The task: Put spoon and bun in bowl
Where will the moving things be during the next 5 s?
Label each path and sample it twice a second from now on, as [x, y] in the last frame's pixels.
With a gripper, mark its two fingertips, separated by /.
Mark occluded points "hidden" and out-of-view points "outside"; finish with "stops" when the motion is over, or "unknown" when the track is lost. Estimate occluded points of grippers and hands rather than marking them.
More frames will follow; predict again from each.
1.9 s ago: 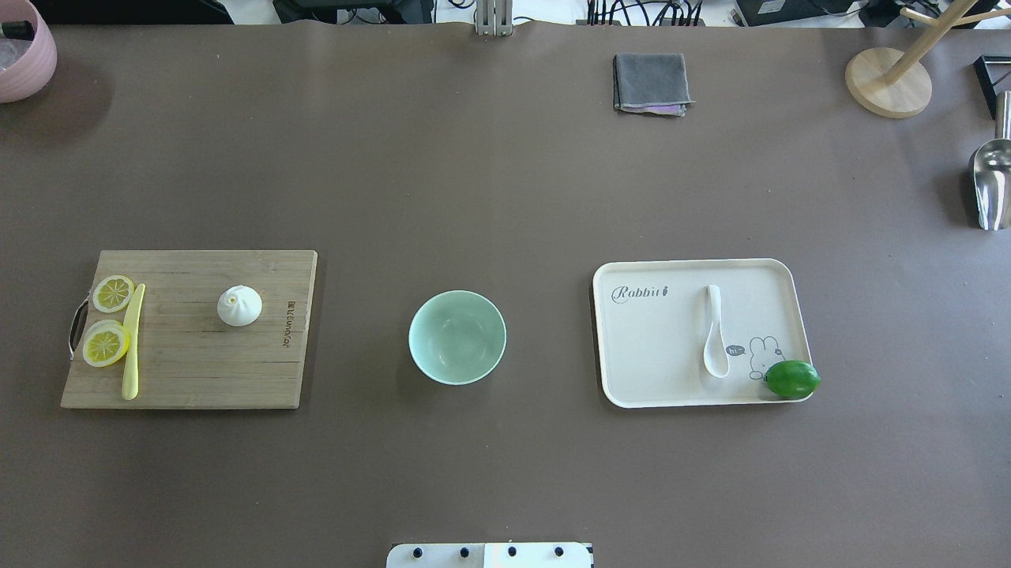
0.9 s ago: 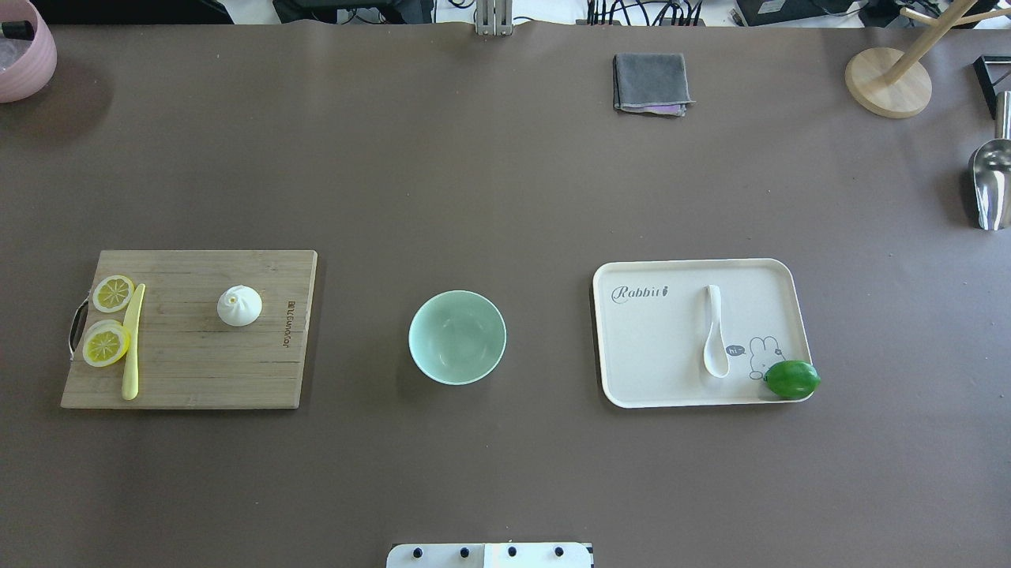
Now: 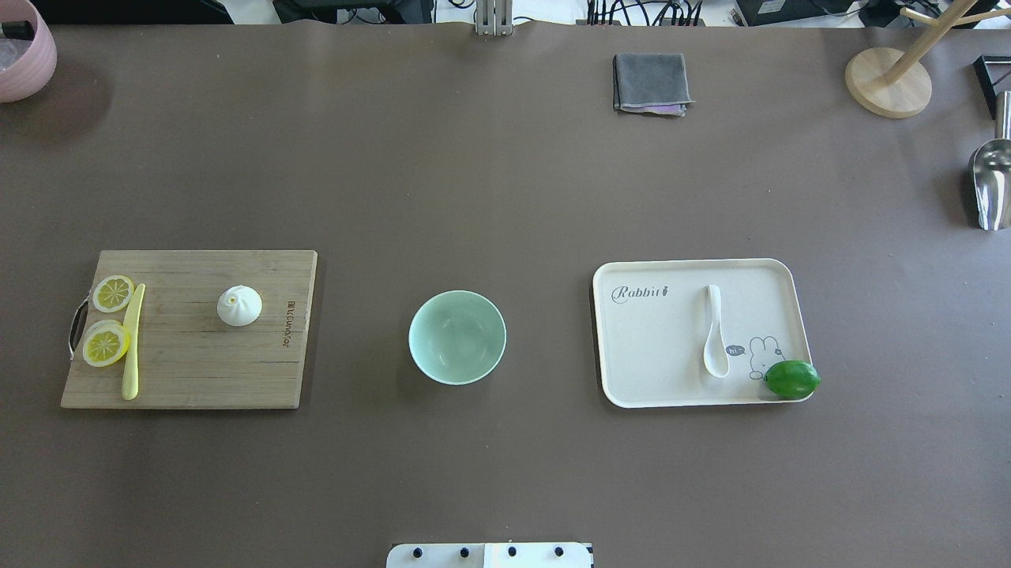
white ceramic spoon: [716, 333] [716, 333] [716, 333] [716, 333] [716, 333] [716, 333] [716, 333] [720, 336] [716, 329] [660, 313] [561, 322]
robot's left gripper: outside outside outside outside outside outside outside outside outside outside [55, 276]/[117, 270]
robot's right gripper: outside [1009, 293]/outside [847, 290]/[901, 302] [732, 311]/[786, 324] [701, 327]/[750, 336] [703, 326]/[743, 333] [701, 321]/[737, 327] [709, 323]/[728, 326] [711, 319]/[716, 319] [656, 289]/[660, 291] [570, 296]/[574, 298]

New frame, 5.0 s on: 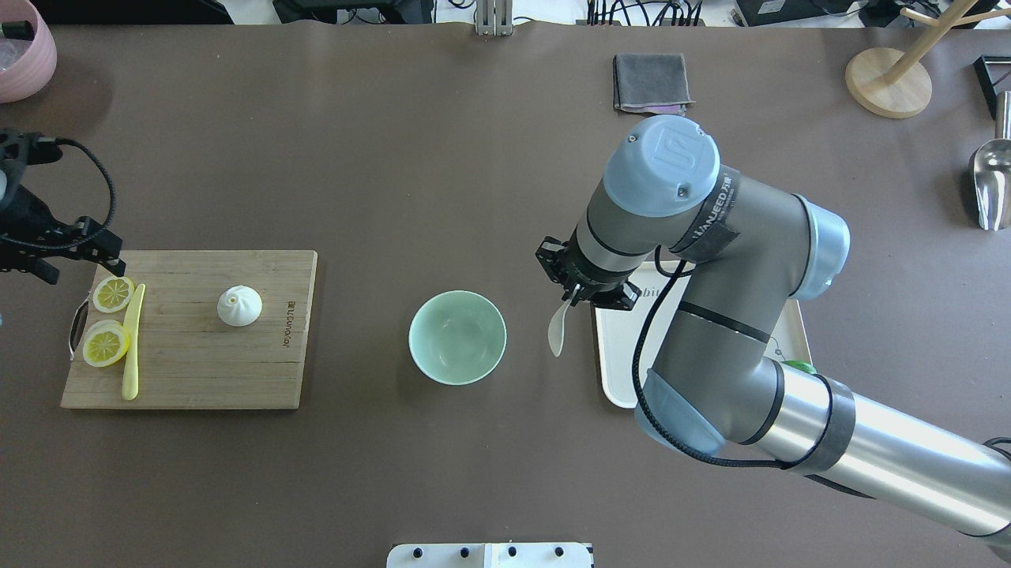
white ceramic spoon: [561, 322] [479, 353] [470, 347] [467, 339] [465, 330] stops
white steamed bun: [238, 306] [238, 306] [238, 306] [238, 306] [238, 306] [241, 303] [244, 299] [265, 291] [365, 306] [421, 338] [445, 357]
robot's left gripper: [55, 276]/[117, 270] [120, 296]/[182, 289] [161, 297]/[222, 286] [178, 311]/[239, 298] [197, 329]/[258, 318] [223, 328]/[265, 322] [241, 319]/[243, 319] [261, 310]/[263, 309] [368, 325]/[369, 325] [427, 363]/[428, 363] [414, 375]/[452, 363]
robot's right gripper: [570, 296]/[574, 298] [492, 328]/[496, 332] [482, 312]/[486, 315] [483, 298]/[489, 304] [476, 274]/[504, 306] [487, 262]/[530, 310] [493, 262]/[536, 311] [507, 259]/[552, 307] [566, 251]/[617, 295] [610, 251]/[665, 288] [623, 249]/[680, 285]

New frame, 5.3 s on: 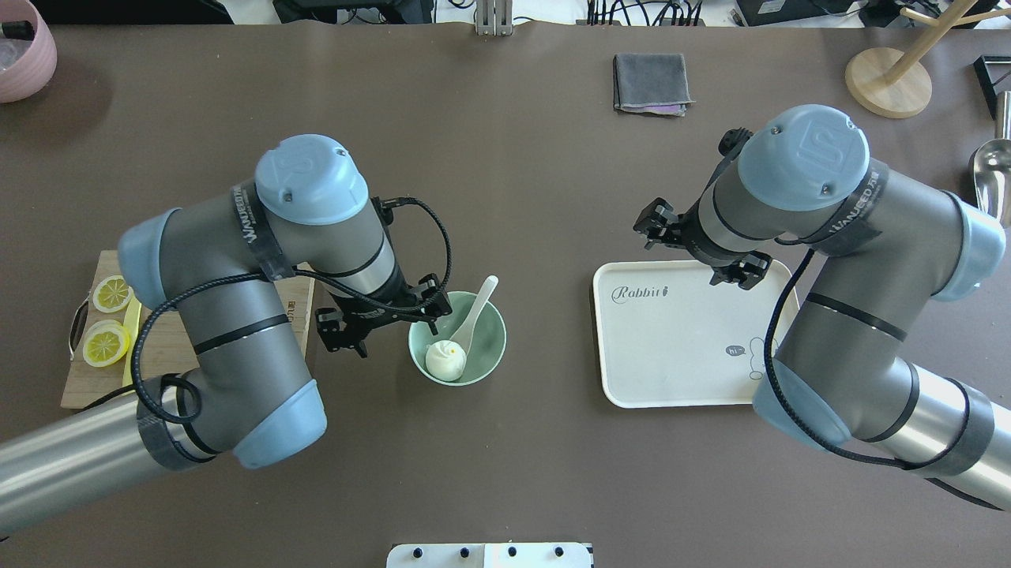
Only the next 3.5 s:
robot's left gripper: [369, 351]/[430, 332] [231, 296]/[297, 293] [64, 220]/[129, 234] outside outside outside outside outside
robot's right gripper: [650, 245]/[709, 277] [742, 247]/[808, 262] [818, 231]/[884, 240] [932, 213]/[996, 222] outside outside outside outside

